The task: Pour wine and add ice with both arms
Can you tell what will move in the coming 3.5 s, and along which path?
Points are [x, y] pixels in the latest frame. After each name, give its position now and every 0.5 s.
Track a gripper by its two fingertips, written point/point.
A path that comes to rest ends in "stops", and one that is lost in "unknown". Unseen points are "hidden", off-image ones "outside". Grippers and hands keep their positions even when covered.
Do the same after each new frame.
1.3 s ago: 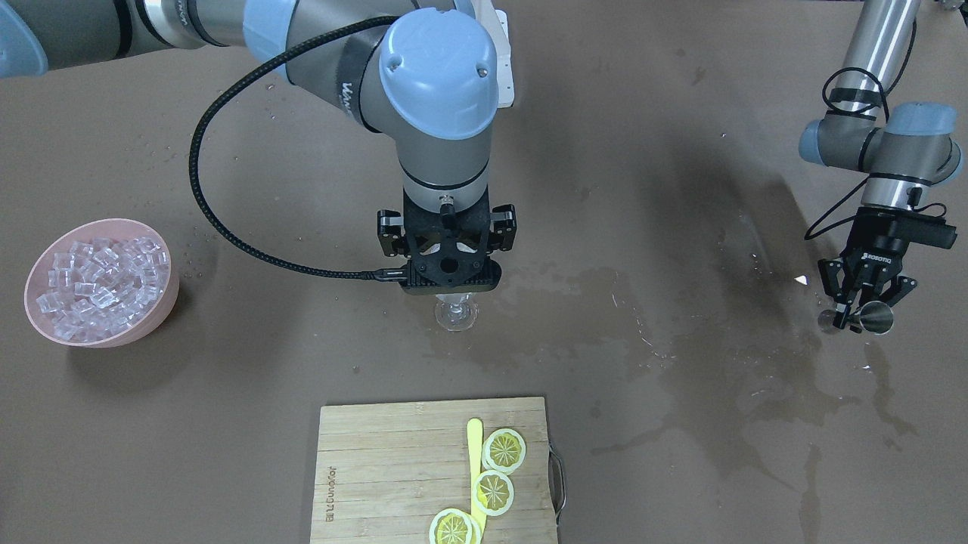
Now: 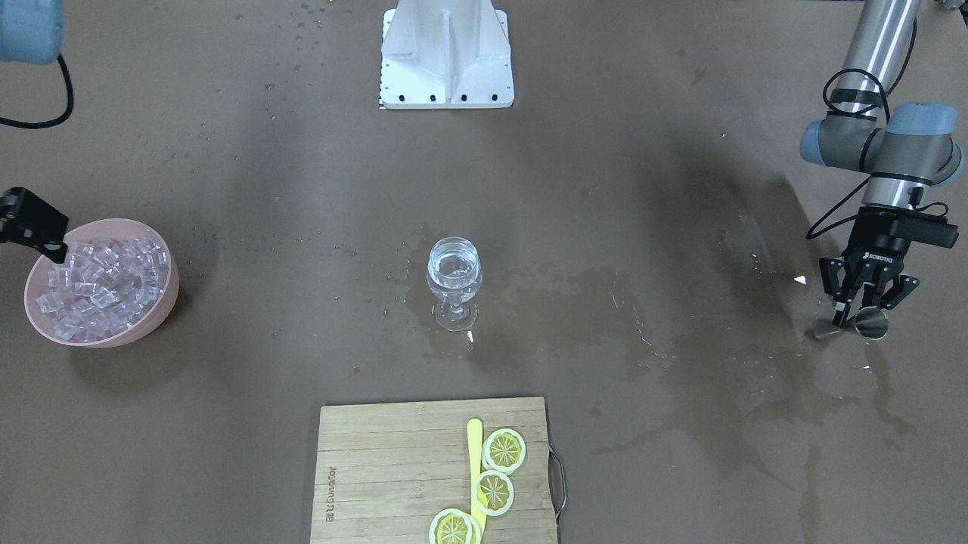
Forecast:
robot's left gripper: [856, 332]/[838, 328] [859, 332]/[836, 327] [865, 332]/[828, 323] [885, 326]/[828, 311] [938, 321]/[880, 306] outside/[957, 299] outside outside
robot's right gripper: [62, 256]/outside outside outside outside outside stops

